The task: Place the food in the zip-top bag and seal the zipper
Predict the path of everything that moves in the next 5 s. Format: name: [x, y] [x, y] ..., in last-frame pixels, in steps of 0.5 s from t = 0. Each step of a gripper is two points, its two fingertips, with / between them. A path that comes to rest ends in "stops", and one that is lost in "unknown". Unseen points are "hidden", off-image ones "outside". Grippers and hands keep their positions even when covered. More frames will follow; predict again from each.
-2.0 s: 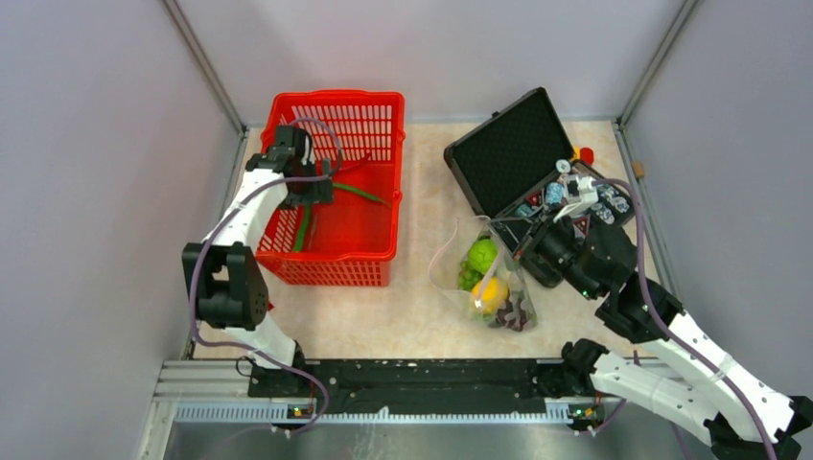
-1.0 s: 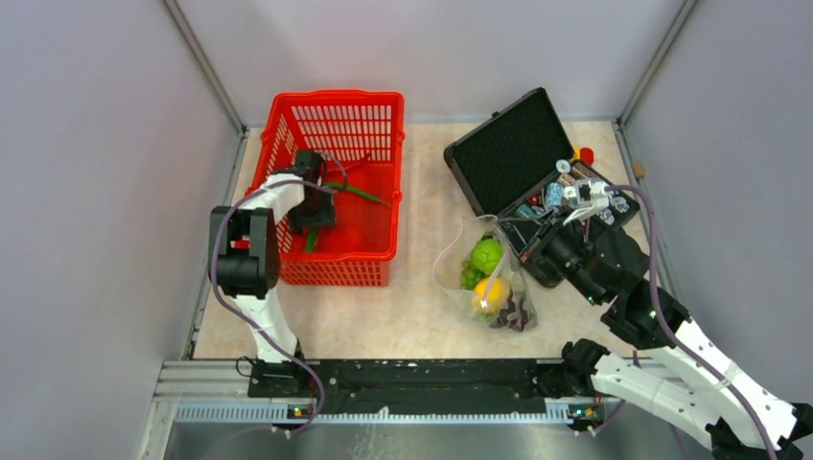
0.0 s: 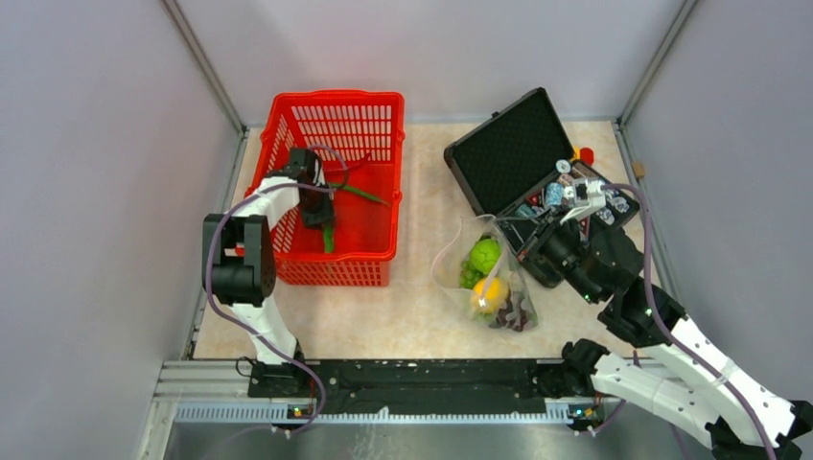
long green chili pepper: [325, 220] [324, 220] [331, 197] [338, 174] [361, 169] [401, 180] [437, 193] [436, 232] [421, 268] stops
clear zip-top bag of fruit: [485, 277] [483, 277] [482, 276] [482, 275] [481, 274] [480, 274] [480, 274] [472, 281] [461, 288] stops
robot's left gripper: [323, 227]/[334, 225] [322, 230]/[327, 228] [304, 196]/[306, 195] [318, 166]/[320, 166] [361, 167]/[363, 167] [407, 185]/[408, 186] [444, 202]/[446, 203] [457, 225]/[471, 235] [429, 198]/[460, 218] [369, 205]/[403, 223] [377, 289]/[400, 309]
robot's right gripper: [497, 218]/[497, 218] [494, 218]/[494, 218] [494, 218]/[494, 218] [491, 215]/[491, 215] [489, 213]/[489, 213] [486, 212]/[486, 212] [486, 211]/[486, 211] [494, 209]/[494, 209] [499, 204]/[499, 204] [439, 243]/[453, 241] [426, 253]/[445, 249]

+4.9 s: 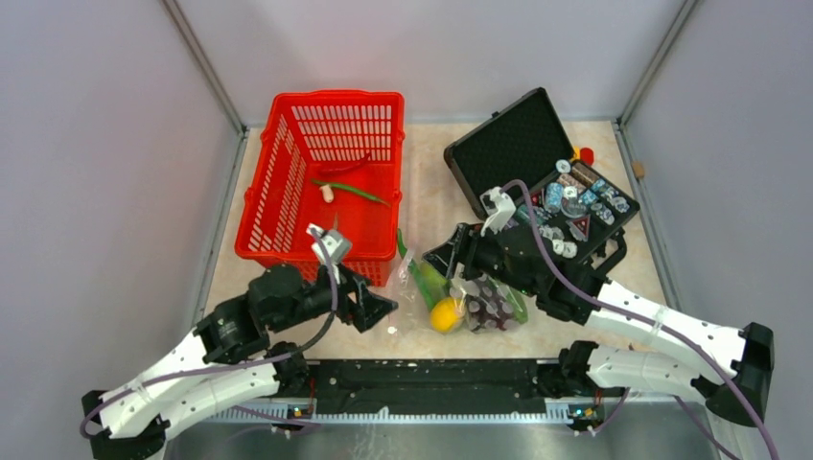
long green chili pepper: [418, 271] [417, 270] [417, 269] [416, 265] hidden hidden [441, 259] [427, 257] [422, 255] [426, 256] [450, 261]
clear zip-top bag of fruit: [459, 291] [459, 291] [459, 291] [460, 289] [465, 290] [472, 293] [473, 300] [467, 298] [465, 297] [465, 296] [470, 292]
robot's left gripper: [375, 282]/[398, 303] [385, 303]/[410, 319] [397, 294]/[418, 308] [417, 299]/[417, 299] [461, 277]/[461, 277] [478, 274]/[478, 274] [472, 283]/[472, 283] [463, 285]/[463, 285] [459, 278]/[459, 278] [453, 273]/[453, 273] [433, 238]/[454, 282]
robot's right gripper: [425, 254]/[445, 250] [425, 252]/[445, 248] [431, 251]/[450, 248] [433, 250]/[452, 247] [444, 242]/[469, 239] [475, 226]/[501, 222] [456, 232]/[478, 229] [440, 236]/[462, 229] [438, 254]/[456, 246] [445, 249]/[445, 249] [470, 235]/[470, 235]

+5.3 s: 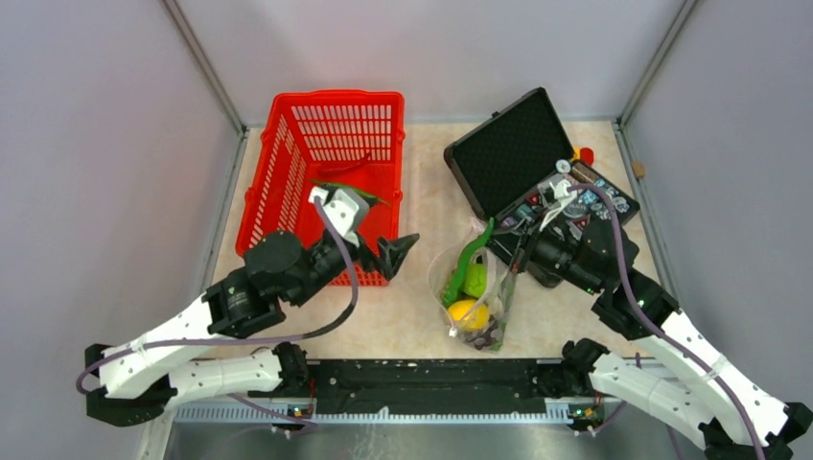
long green chili pepper: [466, 264] [471, 266] [471, 266] [465, 261] [455, 249] [455, 251] [454, 250] [453, 249] [453, 255] [453, 261] [458, 268]
robot's left gripper: [384, 201]/[421, 234] [428, 239]/[452, 273] [441, 250]/[454, 267] [449, 260]/[449, 260] [449, 251]/[449, 251] [447, 243]/[447, 243] [447, 237]/[447, 237] [448, 234]/[448, 234] [446, 231]/[446, 231] [443, 226]/[443, 226] [443, 220]/[447, 223]
robot's right gripper: [479, 234]/[479, 234] [482, 228]/[482, 228] [481, 229]/[481, 229] [482, 230]/[483, 229] [501, 212]/[517, 207] [455, 216]/[462, 214] [458, 211]/[468, 210] [460, 208]/[461, 208] [462, 206]/[463, 206] [452, 227]/[453, 226] [461, 236]/[462, 236]

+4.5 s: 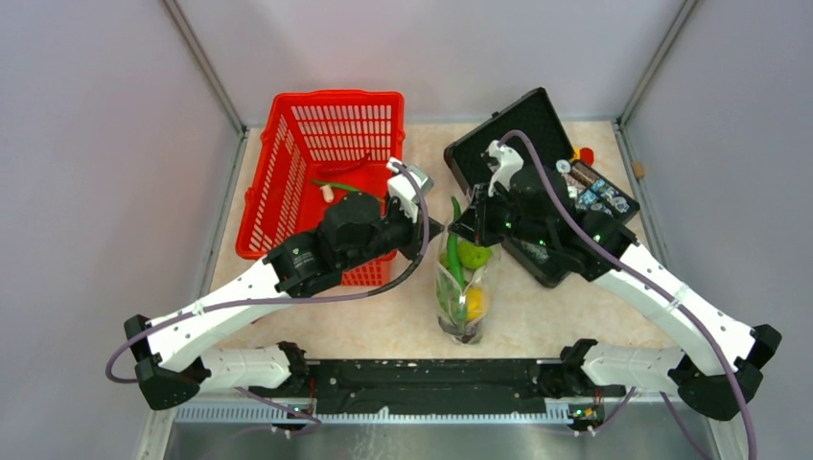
long green chili pepper: [453, 262] [459, 268] [464, 274] [462, 279] [456, 298] [453, 315] [452, 326] [452, 327] [453, 327] [449, 318] [449, 311]
clear zip-top bag of fruit: [465, 283] [464, 287] [464, 291] [456, 297] [451, 316] [448, 327] [448, 337] [450, 336] [453, 332] [461, 313] [462, 305]
robot's left gripper: [443, 225]/[443, 225] [442, 219]/[449, 225] [441, 228]/[461, 248] [445, 244]/[454, 250] [426, 255]/[430, 258] [395, 257]/[418, 273] [382, 311]/[400, 335] [402, 322]/[405, 346] [407, 326]/[407, 326] [418, 282]/[418, 282] [414, 275]/[414, 275]
robot's right gripper: [453, 227]/[453, 227] [461, 236]/[462, 236] [459, 235]/[459, 235] [459, 239]/[459, 239] [446, 266]/[446, 266] [440, 285]/[440, 285] [437, 297]/[438, 296] [439, 297]/[439, 297] [439, 300]/[440, 300] [435, 306]/[435, 305] [434, 292]/[434, 292]

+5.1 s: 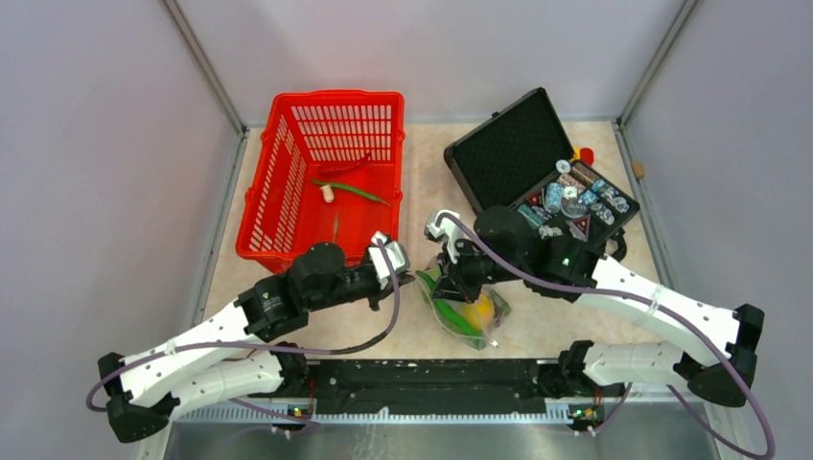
long green chili pepper: [450, 310] [459, 294] [459, 284] [457, 278] [454, 281] [450, 275] [452, 274] [459, 274] [466, 276] stops
clear zip-top bag of fruit: [462, 304] [451, 287] [450, 283] [448, 280] [448, 274] [451, 269] [446, 269] [447, 273] [448, 274] [450, 269] [451, 267]
robot's left gripper: [414, 274]/[414, 274] [410, 254]/[410, 254] [411, 246]/[411, 246] [412, 245]/[412, 245] [412, 245]/[412, 245] [412, 247]/[412, 247] [410, 250]/[410, 250] [418, 245]/[418, 245] [421, 243]/[421, 243] [424, 237]/[424, 237] [424, 234]/[424, 234]
robot's right gripper: [434, 293]/[434, 292] [447, 283]/[447, 282] [456, 254]/[457, 253] [455, 257]/[455, 257] [440, 273]/[440, 273] [435, 258]/[435, 257] [427, 266]/[427, 264] [440, 272]/[449, 243] [440, 263]/[453, 237] [454, 253]/[462, 241] [459, 247]/[459, 247]

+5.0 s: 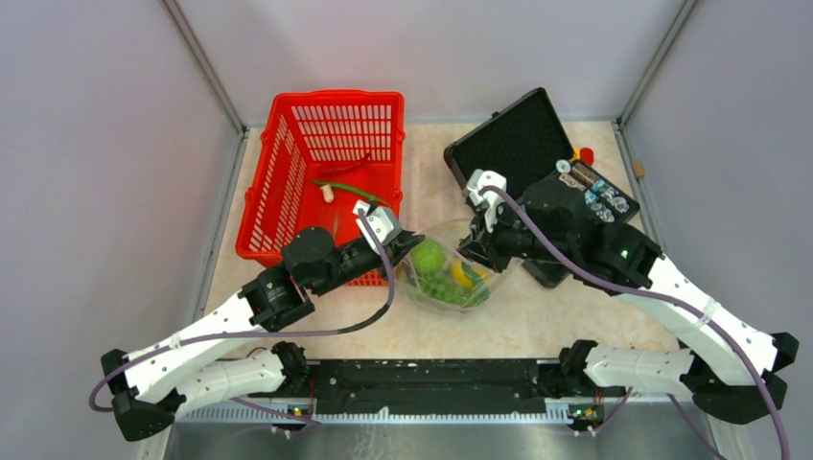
robot's right gripper: [458, 247]/[459, 247] [463, 227]/[463, 226] [439, 246]/[439, 246] [429, 249]/[431, 243] [443, 256]/[457, 227] [455, 244]/[466, 225] [505, 228]/[526, 206] [463, 237]/[473, 223] [461, 243]/[465, 236] [461, 241]/[461, 241] [472, 226]/[472, 226]

